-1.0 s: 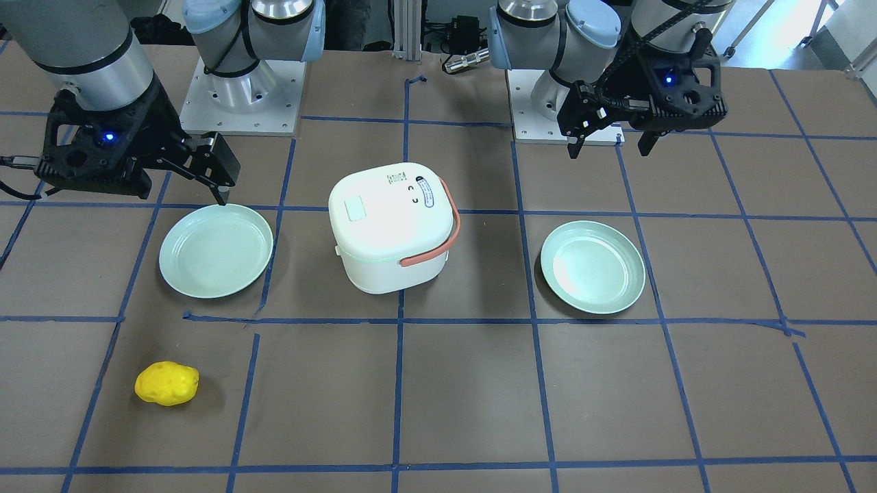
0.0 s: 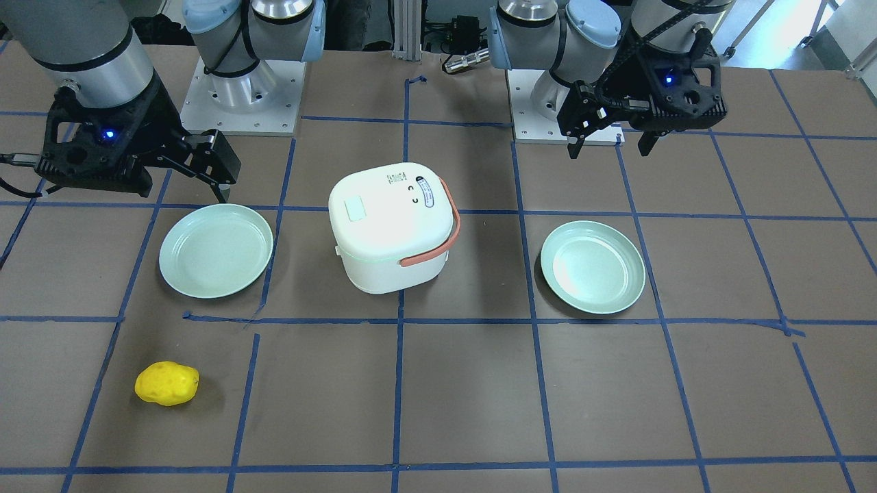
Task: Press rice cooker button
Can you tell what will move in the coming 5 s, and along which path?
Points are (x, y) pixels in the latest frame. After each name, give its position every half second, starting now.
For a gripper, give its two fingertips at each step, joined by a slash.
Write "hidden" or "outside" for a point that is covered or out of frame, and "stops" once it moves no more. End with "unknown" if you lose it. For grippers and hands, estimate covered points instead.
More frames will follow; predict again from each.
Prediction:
robot's right gripper: (222, 197)/(150, 191) (223, 191)/(150, 185) (225, 188)/(152, 183) (249, 186)/(198, 185) (291, 180)/(289, 181) (332, 189)/(332, 189) (345, 205)/(345, 205) (352, 208)/(352, 208) stops

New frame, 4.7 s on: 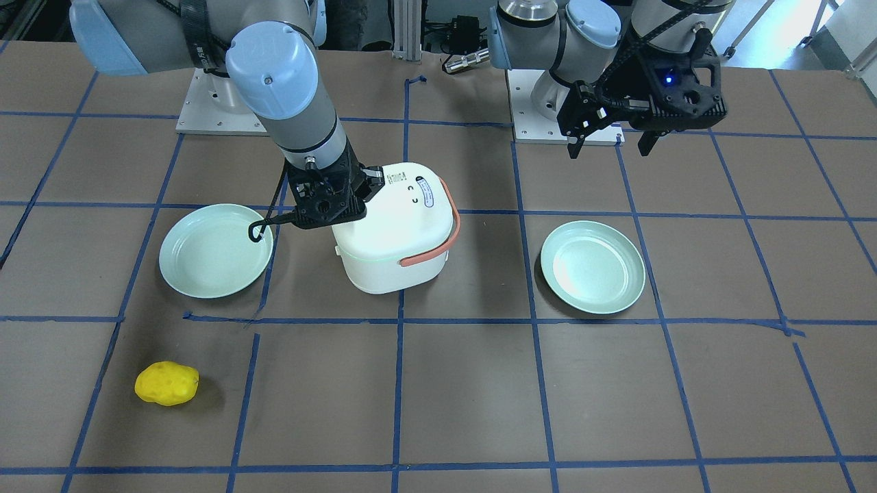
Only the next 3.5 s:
robot's right gripper: (355, 211)/(355, 211) (355, 210)/(355, 210) (366, 182)/(363, 183) (372, 158)/(326, 165) (329, 173)/(257, 173) (276, 186)/(204, 182) (242, 185)/(169, 180) (239, 183)/(167, 178)

